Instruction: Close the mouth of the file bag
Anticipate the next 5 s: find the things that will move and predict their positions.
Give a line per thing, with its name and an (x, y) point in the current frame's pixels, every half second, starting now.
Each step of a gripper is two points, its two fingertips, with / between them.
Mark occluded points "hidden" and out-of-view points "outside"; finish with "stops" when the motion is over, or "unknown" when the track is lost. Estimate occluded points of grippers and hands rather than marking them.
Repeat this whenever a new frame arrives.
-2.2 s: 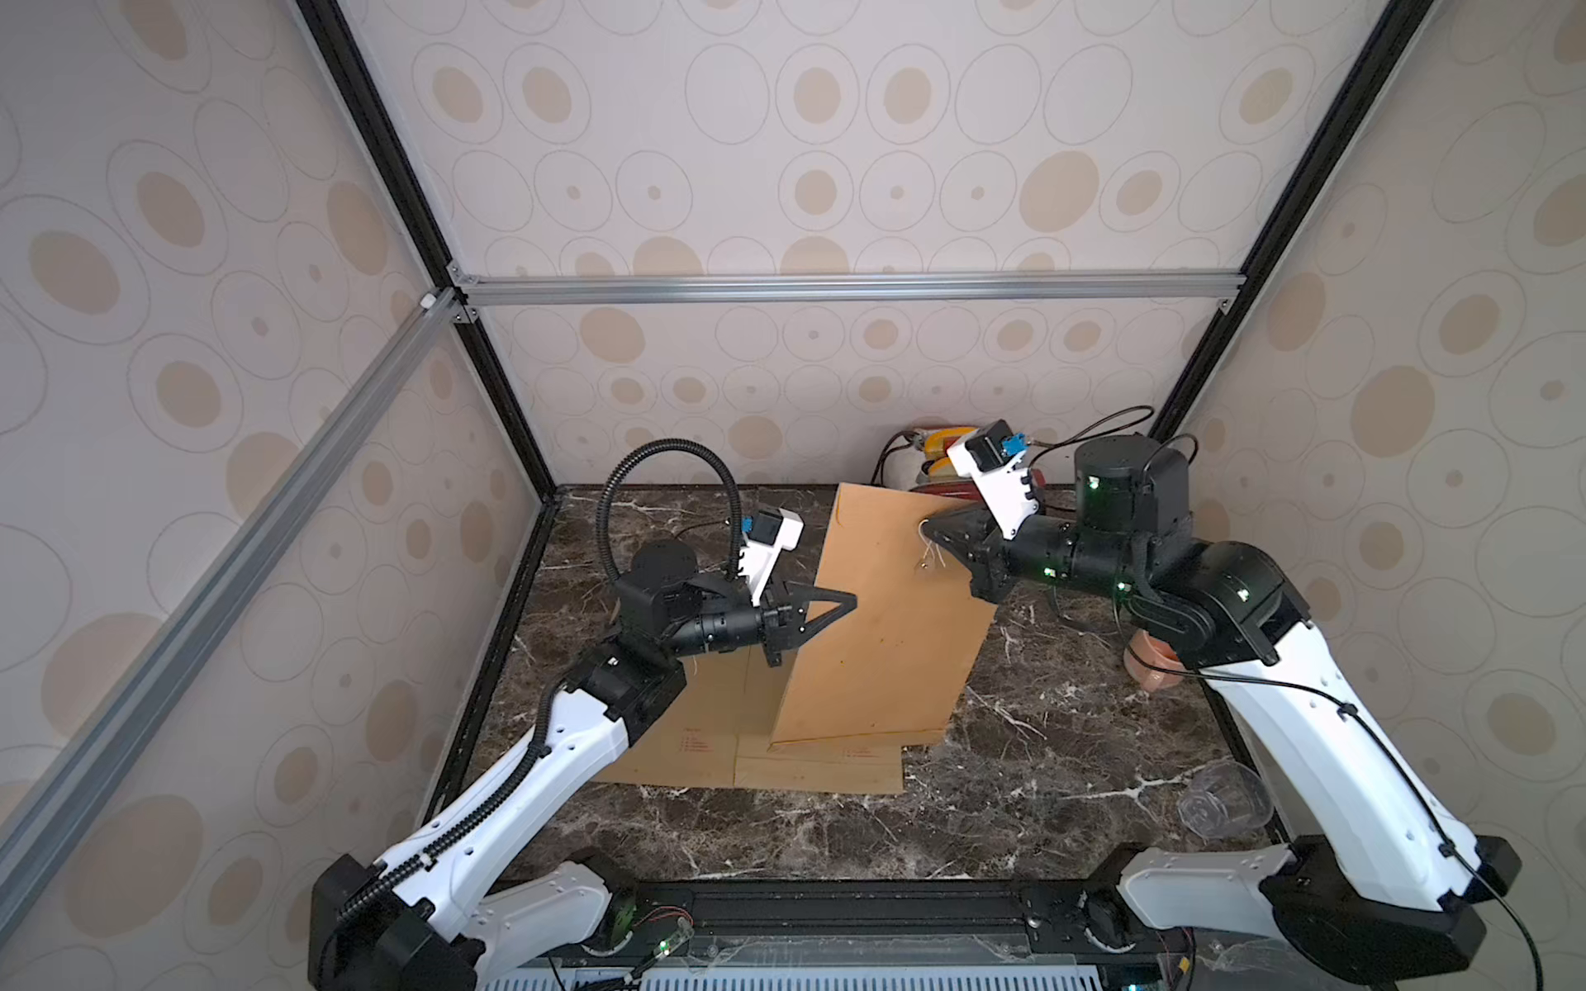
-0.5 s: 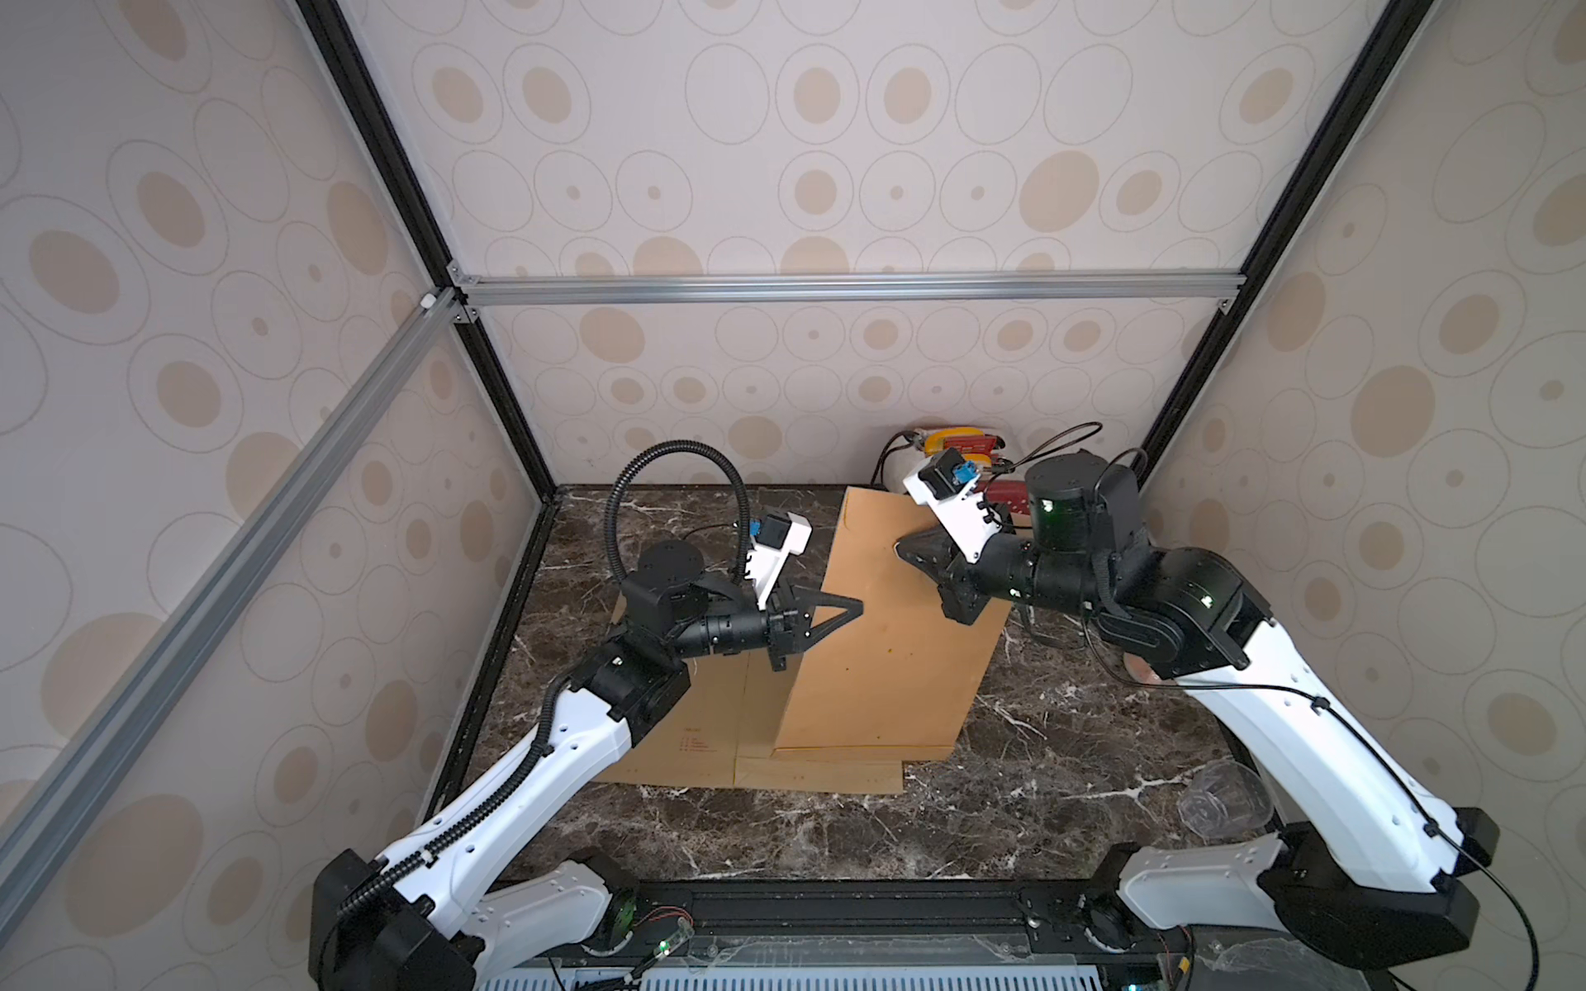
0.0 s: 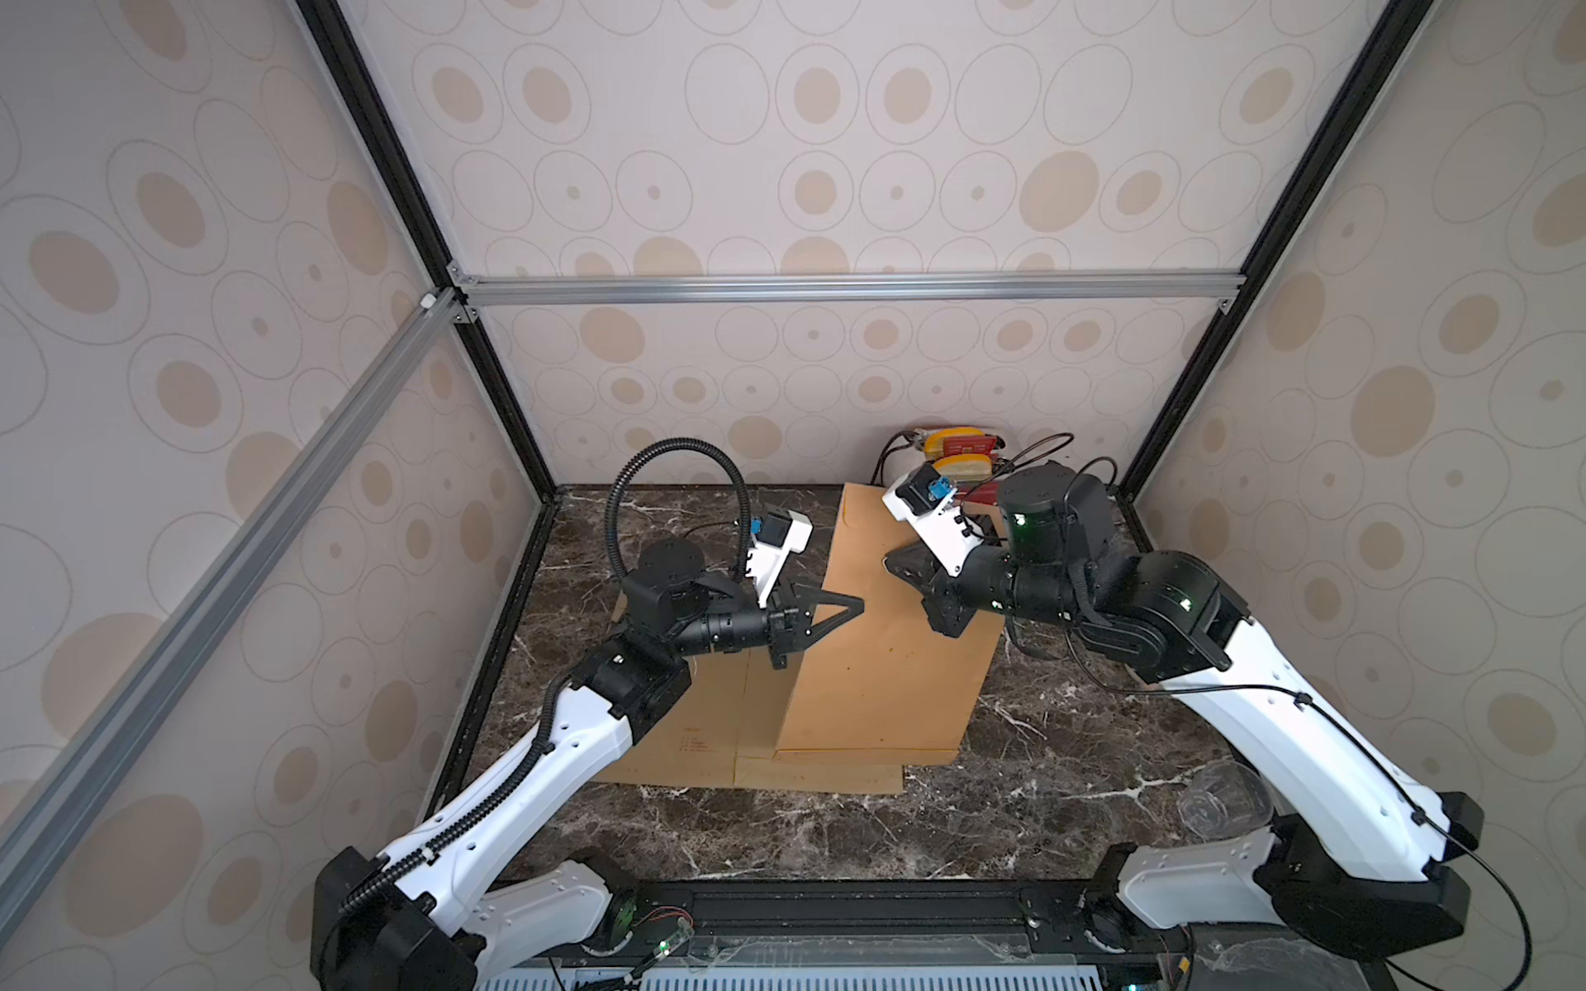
robot's right gripper: (888, 563)/(889, 562) (909, 562)/(910, 561) (914, 596)/(915, 595) (917, 613)/(918, 612) (925, 609)/(926, 608) (969, 572)/(970, 571) (951, 549)/(952, 548) (955, 534)/(956, 533) (929, 539)/(931, 538) (924, 543)/(925, 542) (958, 547)/(959, 545)

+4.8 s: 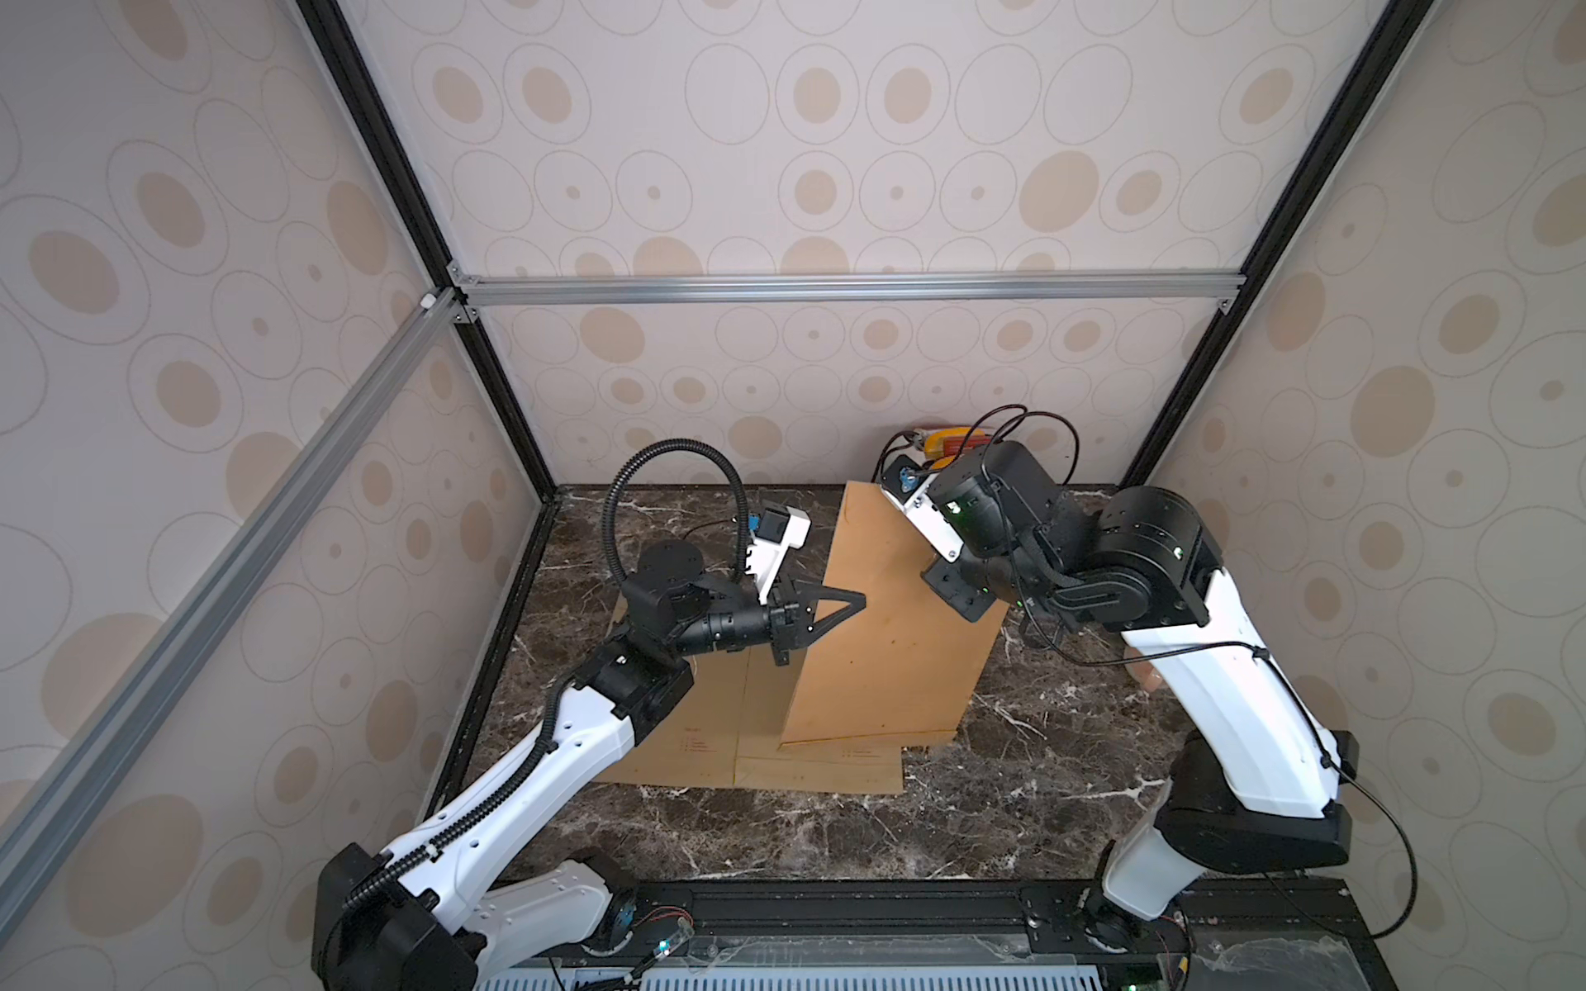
brown paper file bag with string: (904, 612) (908, 618) (912, 622) (912, 622) (922, 618) (924, 622) (924, 622) (928, 634) (929, 644) (937, 659) (934, 659)
robot's left gripper: (863, 599)/(864, 601) (866, 603)/(868, 604) (869, 605)/(870, 607) (869, 606)/(870, 608) (873, 600)/(874, 602) (874, 600)/(875, 602) (875, 603)/(876, 605) (881, 609)/(882, 611) (885, 605)/(885, 607) (889, 622)/(889, 623) (887, 622)/(888, 623)
robot's right gripper: (944, 544)/(946, 543) (967, 545)/(969, 544) (940, 558)/(942, 556) (919, 587)/(921, 585) (956, 607)/(961, 603) (971, 587)/(972, 586) (945, 533)/(946, 532) (954, 520)/(955, 519) (942, 535)/(943, 534) (932, 525)/(933, 524) (924, 538)/(925, 537)

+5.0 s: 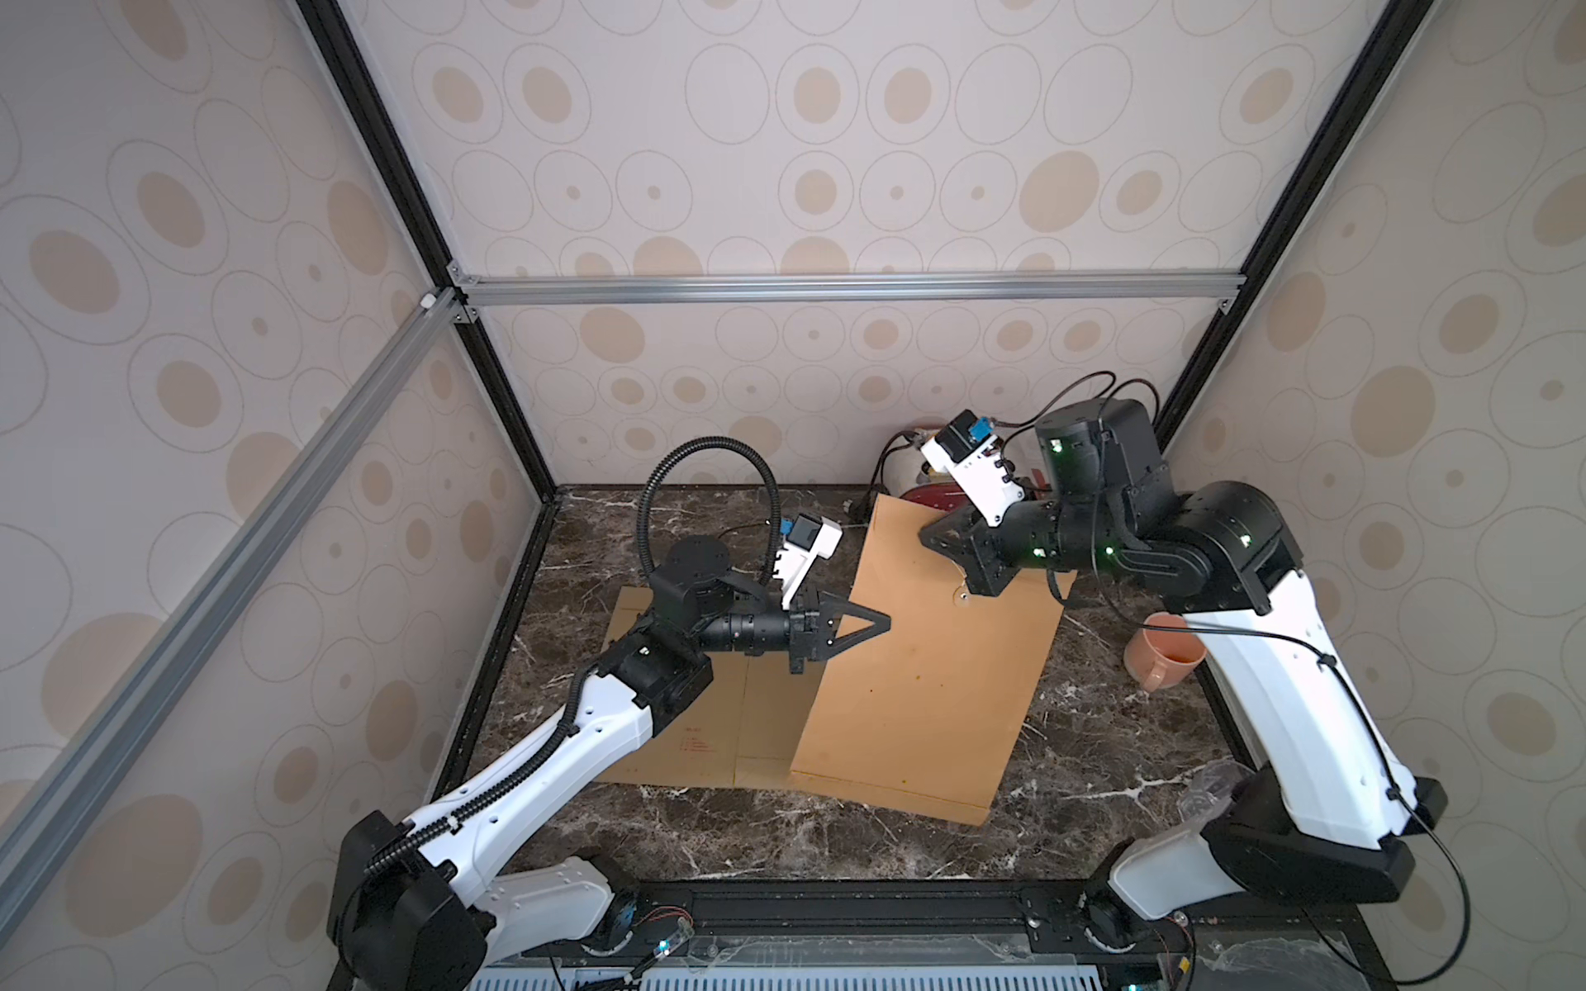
robot's right gripper: (924, 538)/(925, 537) (974, 560)/(985, 542) (947, 597)/(959, 573) (934, 596)/(946, 571) (917, 617)/(924, 596) (939, 667)/(945, 646) (941, 614)/(949, 588) (923, 615)/(931, 595) (937, 642)/(944, 624) (956, 643)/(964, 627) (964, 615)/(974, 601)

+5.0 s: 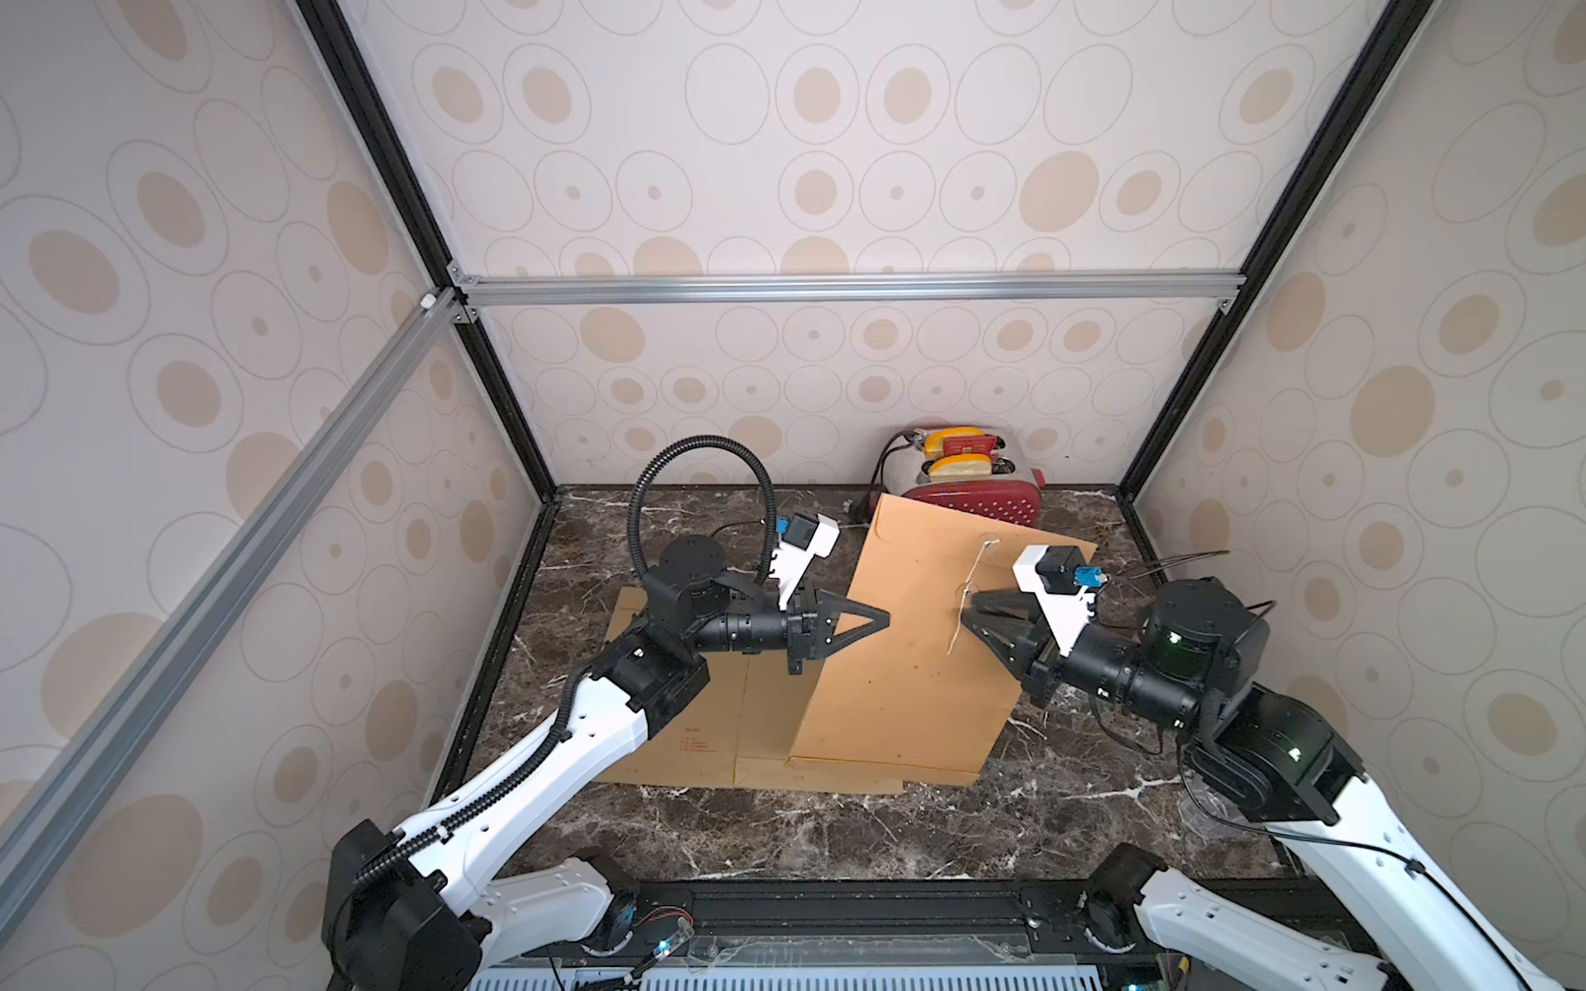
brown paper file bag with string: (934, 642) (934, 639) (936, 637) (931, 640) (918, 644) (924, 657) (924, 657) (932, 664) (939, 659) (942, 676) (964, 704)
robot's left gripper: (887, 617)/(887, 620) (885, 615)/(886, 617) (886, 615)/(887, 617) (887, 617)/(888, 619) (888, 622)/(889, 624) (891, 633)/(891, 635) (895, 644)/(895, 647) (896, 645)/(896, 648) (895, 631)/(895, 634) (911, 642)/(913, 642) (918, 659)/(920, 659)
robot's right gripper: (964, 615)/(974, 601) (958, 630)/(968, 617) (951, 623)/(952, 621) (946, 615)/(947, 614) (931, 593)/(932, 592) (936, 613)/(937, 612) (954, 639)/(955, 638) (992, 644)/(993, 643) (998, 664)/(1000, 662) (1036, 669)/(1075, 655) (1017, 682)/(1055, 687)

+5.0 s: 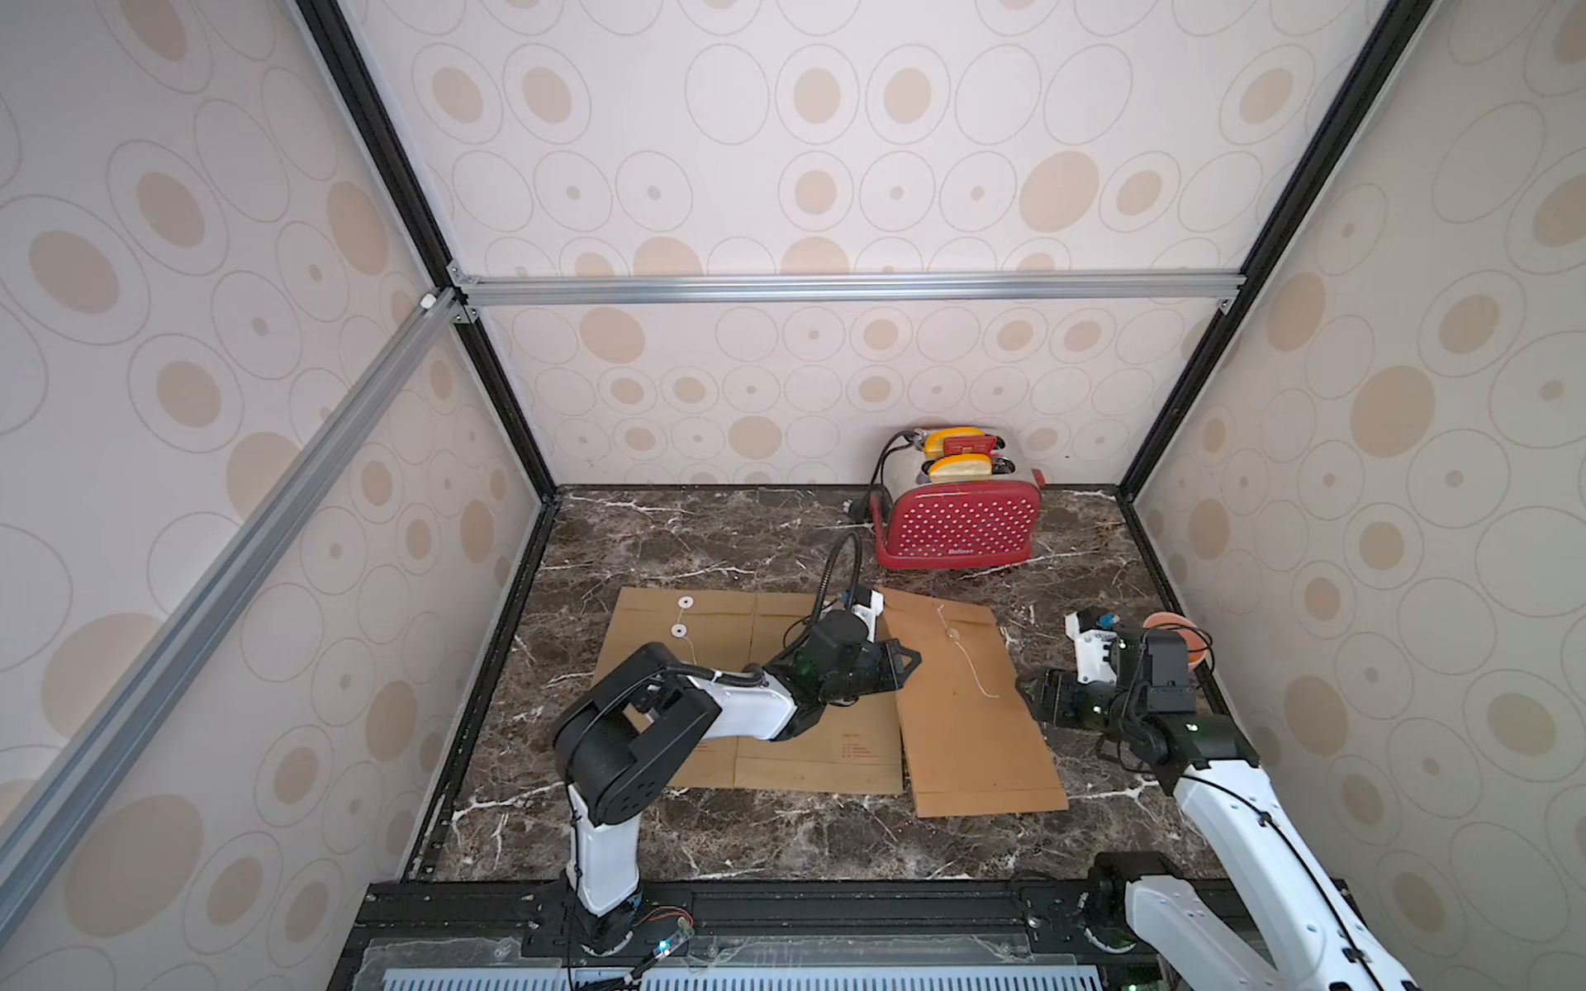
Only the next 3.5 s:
brown paper file bag with string: (964, 704) (990, 707) stops
robot's left gripper: (918, 659)/(920, 659) (932, 662)/(957, 657) (894, 635)/(952, 633) (647, 590)/(719, 596) (586, 632)/(650, 630) (587, 623)/(650, 618) stops
robot's right gripper: (1017, 682)/(1055, 687) (1013, 673)/(1045, 681) (1020, 660)/(1067, 670) (1046, 623)/(1110, 625) (1041, 630)/(1104, 630) (1041, 629)/(1104, 628) (1039, 623)/(1102, 621) (1039, 619)/(1105, 612)

